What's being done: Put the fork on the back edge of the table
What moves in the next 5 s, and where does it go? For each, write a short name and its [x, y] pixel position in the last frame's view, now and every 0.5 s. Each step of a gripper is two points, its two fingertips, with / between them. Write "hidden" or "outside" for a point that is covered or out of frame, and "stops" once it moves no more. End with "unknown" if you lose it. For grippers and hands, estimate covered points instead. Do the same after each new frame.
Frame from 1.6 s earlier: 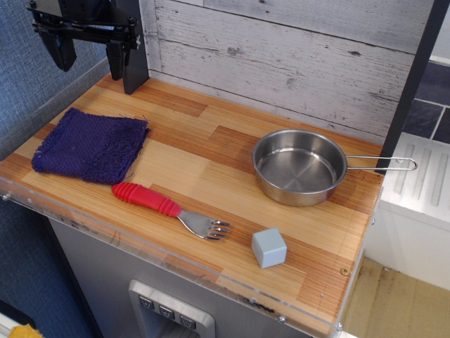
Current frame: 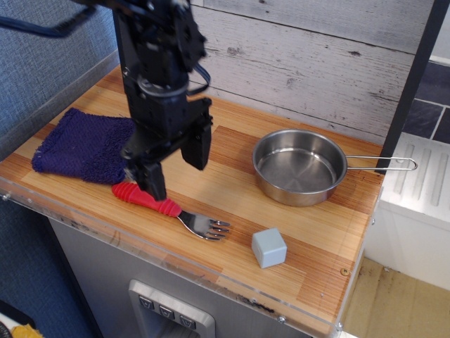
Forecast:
fork with red handle: [171, 210] [170, 211] [170, 212] [170, 213] [169, 203] [173, 177] [186, 118] [189, 100] [190, 107] [191, 113] [191, 113]
black robot gripper: [159, 199]/[200, 169] [153, 205]/[190, 179] [148, 211]/[179, 188] [142, 217]/[168, 198] [143, 207]/[168, 189] [148, 179]/[172, 163] [161, 123]/[181, 107] [167, 107]/[183, 92] [170, 115]/[187, 99] [171, 120]/[190, 102] [167, 110]/[190, 89]

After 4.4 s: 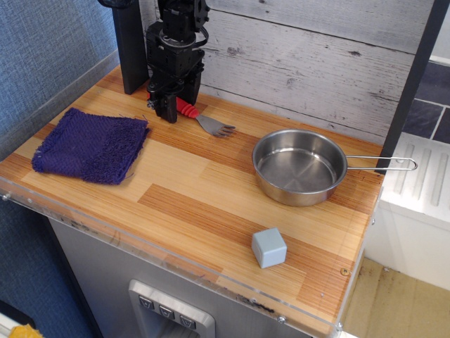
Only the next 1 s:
black robot gripper: [172, 122]/[190, 105] [167, 112]/[190, 92] [163, 102]/[190, 79]

